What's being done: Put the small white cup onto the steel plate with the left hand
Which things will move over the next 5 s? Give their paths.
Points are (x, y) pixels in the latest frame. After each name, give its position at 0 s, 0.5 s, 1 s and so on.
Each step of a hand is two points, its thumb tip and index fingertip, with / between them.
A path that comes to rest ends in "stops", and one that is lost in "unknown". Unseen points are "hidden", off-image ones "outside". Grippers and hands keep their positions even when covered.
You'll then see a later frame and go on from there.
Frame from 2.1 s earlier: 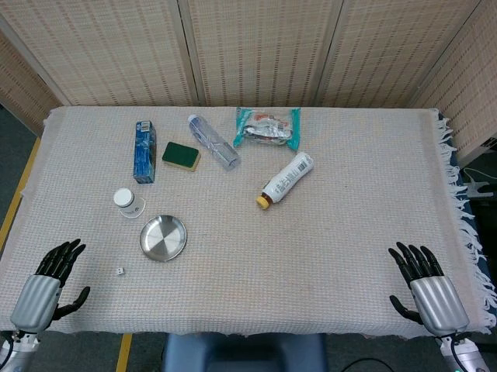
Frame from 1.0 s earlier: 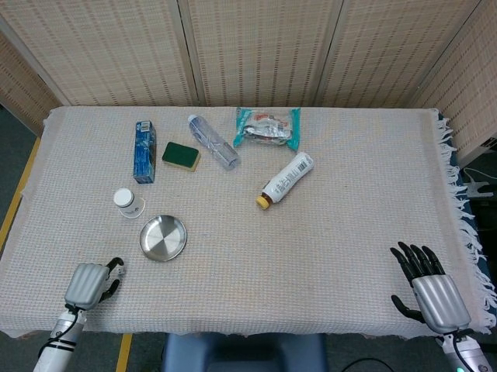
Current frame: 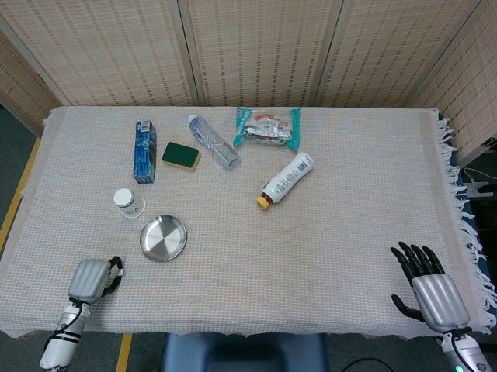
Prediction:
small white die: (122, 273) (130, 261) (152, 243) stops
small white cup: (129, 203) (129, 203) (129, 203) (129, 203) (129, 203) (129, 203) (129, 203) (129, 203) (129, 202) (131, 204) (136, 214)
left robot hand: (120, 277)/(120, 268) (128, 265)/(129, 256) (149, 248)/(152, 230) (148, 242)/(153, 210) (132, 228)/(137, 190) (125, 213)/(132, 178) (125, 211)/(132, 183) (124, 210)/(131, 187) (123, 208)/(130, 186) (123, 211)/(130, 189) (126, 221)/(134, 199)

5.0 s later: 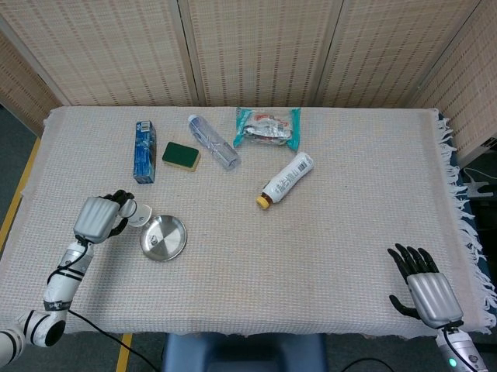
small white cup: (135, 212) (143, 235) (150, 239) (157, 236) (163, 237) (163, 233) (151, 232) (156, 235) (152, 235) (144, 230) (129, 234)
round steel plate: (163, 238) (163, 238) (163, 238) (163, 238) (164, 238) (165, 238) (155, 236) (153, 236) stops
left robot hand: (126, 219)/(134, 197) (132, 242)/(141, 219) (140, 246)/(149, 224) (148, 244)/(157, 222) (157, 245)/(167, 223) (156, 241)/(165, 219) (144, 241)/(152, 218) (150, 244)/(158, 222) (146, 244)/(153, 222) (137, 237)/(145, 214) (120, 243)/(127, 219)

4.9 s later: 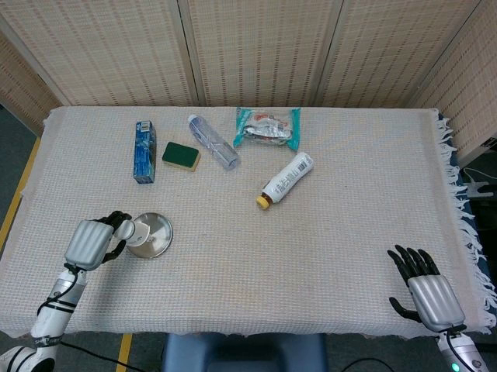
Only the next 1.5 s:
small white cup: (133, 232) (107, 246) stops
left robot hand: (123, 241)/(130, 217) (99, 253)/(106, 230) (97, 252)/(104, 221) (91, 258)/(94, 220)

